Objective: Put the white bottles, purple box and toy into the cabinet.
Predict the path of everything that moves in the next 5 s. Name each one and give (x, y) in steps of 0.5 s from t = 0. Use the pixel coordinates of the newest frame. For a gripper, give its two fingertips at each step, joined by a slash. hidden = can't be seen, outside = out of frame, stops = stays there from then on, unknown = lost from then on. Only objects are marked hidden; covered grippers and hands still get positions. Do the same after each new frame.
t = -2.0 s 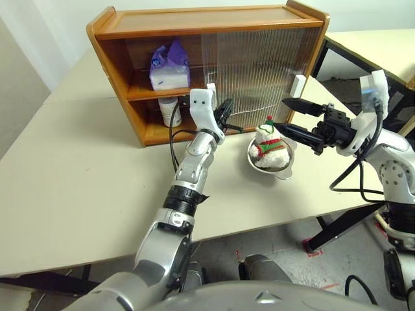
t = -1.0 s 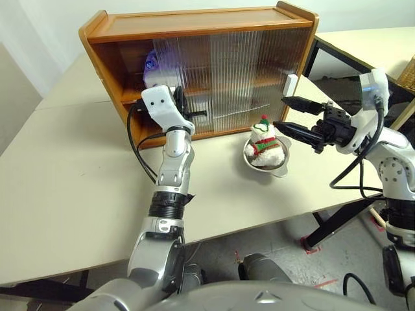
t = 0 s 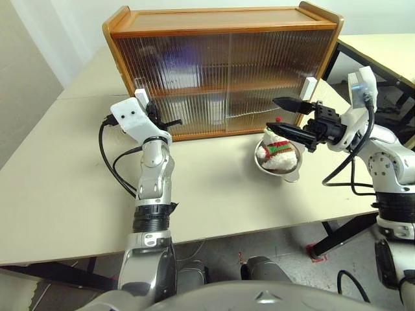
ribbed glass sliding door: (272, 82) (272, 82) (272, 82) (272, 82) (272, 82) (261, 82) (236, 83) (212, 84) (196, 85) (188, 86) (187, 86)
left gripper: (149, 100)/(153, 100) (162, 99)/(170, 106) (175, 97)/(186, 112) (178, 96)/(190, 115) (177, 97)/(188, 115) (177, 97)/(189, 116) (176, 98)/(188, 117) (174, 99)/(188, 118) (172, 99)/(186, 118) (172, 98)/(186, 116) (187, 95)/(199, 114)
right gripper: (272, 100)/(266, 124) (287, 96)/(276, 115) (303, 93)/(286, 107) (314, 91)/(306, 97) (317, 87)/(316, 90) (306, 85)/(305, 88) (282, 87)/(281, 91) (260, 89)/(259, 93) (247, 90)/(246, 94) (246, 89)/(246, 92) (276, 94)/(274, 97)

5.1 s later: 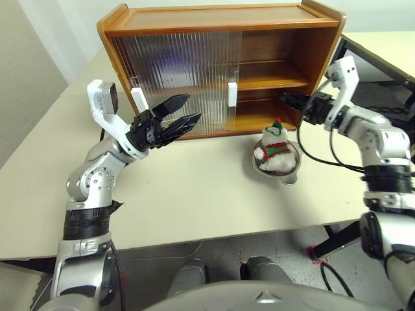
plush snowman toy: (277, 149) (269, 148) (272, 149) (276, 150) (276, 148) (287, 133) (287, 91) (282, 65) (278, 57) (270, 60) (271, 61)
left gripper: (190, 95)/(202, 114) (190, 93)/(201, 113) (184, 96)/(195, 114) (180, 94)/(193, 113) (178, 93)/(191, 112) (182, 94)/(194, 113) (184, 96)/(196, 115) (183, 97)/(196, 116) (181, 97)/(195, 117) (179, 98)/(193, 117) (177, 97)/(192, 117)
right gripper: (281, 95)/(280, 98) (300, 124)/(285, 133) (283, 134)/(270, 142) (276, 139)/(267, 146) (278, 134)/(272, 139) (289, 121)/(285, 124) (291, 78)/(286, 81) (287, 51)/(283, 53) (285, 44)/(280, 46) (277, 48)/(273, 51) (278, 49)/(273, 52)

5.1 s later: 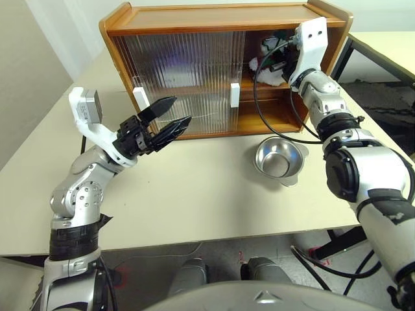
right gripper: (278, 49)/(273, 52) (279, 49)/(274, 52) (288, 47)/(271, 51) (295, 47)/(271, 50) (309, 78)/(288, 86) (315, 116)/(318, 124) (319, 150)/(316, 167) (307, 163)/(304, 180) (297, 176)/(295, 192) (291, 177)/(291, 189) (287, 178)/(289, 183)

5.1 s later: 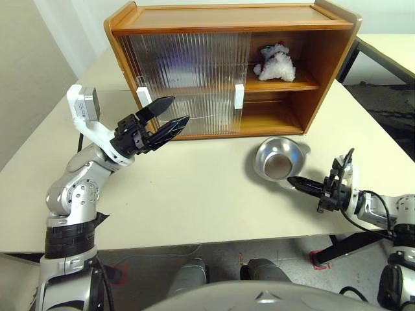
steel bowl with handles: (279, 159) (284, 149) (274, 125) (267, 114) (267, 107) (269, 105) (271, 107) (277, 109) (277, 109) (276, 109) (273, 109)
left gripper: (175, 97)/(190, 116) (176, 95)/(190, 115) (178, 95)/(192, 115) (176, 96)/(191, 115) (173, 94)/(188, 115) (170, 94)/(187, 115) (167, 93)/(184, 113) (165, 93)/(182, 113) (169, 93)/(186, 114) (173, 94)/(189, 115) (173, 94)/(189, 114)
right gripper: (287, 178)/(289, 182) (289, 166)/(292, 170) (277, 142)/(279, 146) (265, 129)/(267, 132) (263, 117)/(264, 120) (261, 111)/(262, 115) (262, 111)/(262, 115) (269, 117)/(266, 124) (268, 112)/(264, 125) (260, 110)/(258, 123) (237, 107)/(235, 114)

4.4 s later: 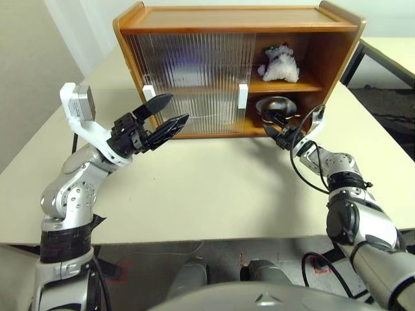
ribbed glass sliding door: (193, 86) (193, 86) (193, 86) (204, 86) (222, 85) (246, 84) (268, 83) (276, 82) (274, 82) stops
plush snowman toy: (279, 64) (277, 64) (274, 64) (273, 64) (273, 64) (273, 64) (273, 64) (273, 64) (271, 64) (268, 64) (268, 64)
steel bowl with handles: (276, 110) (273, 109) (270, 109) (270, 109) (270, 109) (270, 109) (270, 109) (270, 109) (268, 109) stops
left gripper: (173, 95)/(189, 115) (173, 94)/(189, 114) (173, 93)/(189, 114) (173, 93)/(189, 113) (173, 92)/(189, 113) (174, 92)/(189, 113) (176, 93)/(192, 114) (177, 93)/(192, 114) (166, 102)/(182, 119) (128, 124)/(149, 132) (72, 156)/(101, 152)
right gripper: (265, 111)/(263, 125) (241, 108)/(239, 116) (218, 104)/(216, 107) (227, 98)/(225, 99) (252, 94)/(250, 96) (278, 92)/(275, 93) (298, 90)/(295, 91) (306, 87)/(295, 90) (317, 95)/(292, 100) (339, 116)/(309, 121) (341, 128)/(314, 133)

